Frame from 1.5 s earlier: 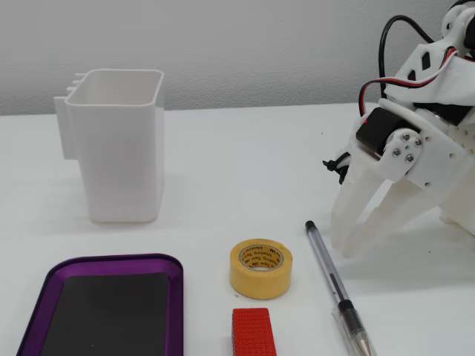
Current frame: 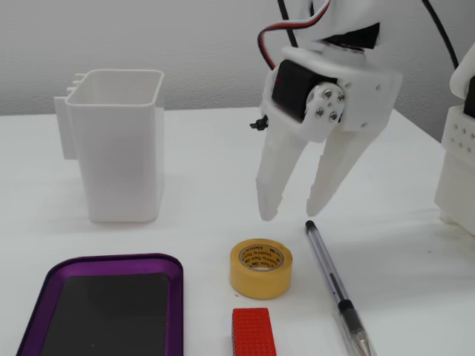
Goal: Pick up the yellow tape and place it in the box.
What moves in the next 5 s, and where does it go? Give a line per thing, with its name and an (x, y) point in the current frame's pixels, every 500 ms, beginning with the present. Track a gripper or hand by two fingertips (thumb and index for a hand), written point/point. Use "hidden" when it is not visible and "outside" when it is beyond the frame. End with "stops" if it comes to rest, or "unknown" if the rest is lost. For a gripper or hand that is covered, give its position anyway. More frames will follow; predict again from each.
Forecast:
yellow tape roll: (260, 268) (262, 269) (264, 266) (230, 231) (141, 221) (137, 304) (123, 327) (117, 336) stops
white robot gripper: (266, 220)/(311, 215) (266, 264)/(308, 255) (266, 266)/(303, 263) (241, 232)/(263, 240) (156, 225)/(176, 244) (158, 271)/(187, 282) (181, 133)/(223, 151) (233, 133)/(270, 153) (291, 210)/(318, 227) (302, 224)/(326, 238) (318, 231)/(327, 240)

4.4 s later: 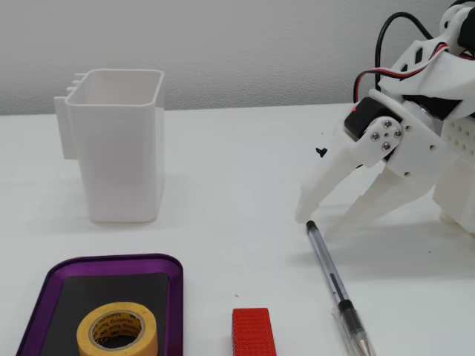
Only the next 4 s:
clear ballpoint pen: (340, 294) (340, 294) (340, 294) (319, 273) (311, 264) stops
red textured block: (253, 334) (253, 334) (253, 334) (253, 334) (253, 334) (253, 334) (253, 334) (256, 337) (266, 345)
white robot gripper: (298, 222)/(326, 237) (318, 231)/(327, 240) stops
human hand: outside outside (408, 355)/(330, 290) (384, 353)/(322, 290) outside outside outside outside (304, 355)/(235, 338)

